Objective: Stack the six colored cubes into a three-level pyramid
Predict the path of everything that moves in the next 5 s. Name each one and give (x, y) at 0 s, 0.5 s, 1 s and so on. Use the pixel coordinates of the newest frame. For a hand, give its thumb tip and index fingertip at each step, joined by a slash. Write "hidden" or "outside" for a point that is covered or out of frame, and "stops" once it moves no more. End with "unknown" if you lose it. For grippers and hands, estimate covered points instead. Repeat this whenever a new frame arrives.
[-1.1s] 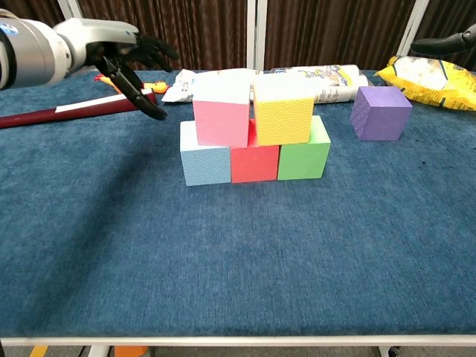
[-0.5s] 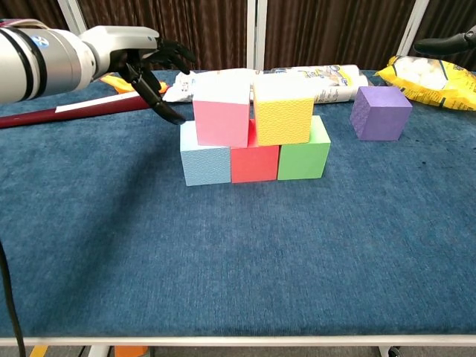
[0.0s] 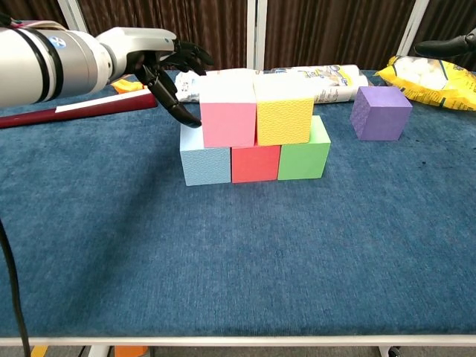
purple cube: (380, 113) (380, 113) (380, 113) (380, 113) (380, 113) (378, 109) (374, 67) (338, 41) (280, 39) (266, 50) (262, 55)
left robot hand: (200, 124)/(213, 63) (203, 122)/(216, 60) (168, 108)/(180, 42) (110, 94)/(123, 21) (99, 100)/(112, 27) (97, 99)/(110, 27) (93, 97)/(106, 25) stops
right robot hand: (415, 48)/(427, 0) (418, 49)/(430, 0) (426, 67)/(425, 8) (425, 100)/(405, 35) (400, 114)/(385, 62) (388, 113)/(376, 75) (387, 74)/(371, 34) (355, 47)/(336, 2) (300, 42)/(279, 0) (281, 52)/(260, 12) (275, 57)/(258, 17)

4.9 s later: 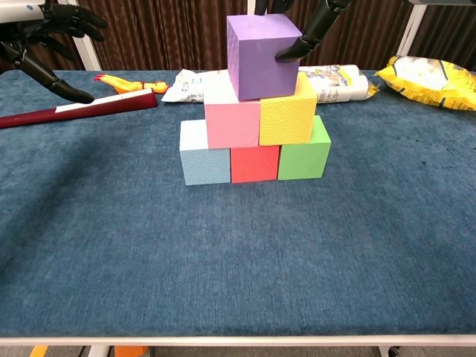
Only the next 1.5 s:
left robot hand: (93, 100)/(107, 26) (92, 101)/(106, 28) (94, 102)/(107, 29) (80, 99)/(91, 25)
right robot hand: (276, 57)/(258, 17) (273, 57)/(256, 16) (276, 67)/(262, 19) (293, 54)/(280, 8)

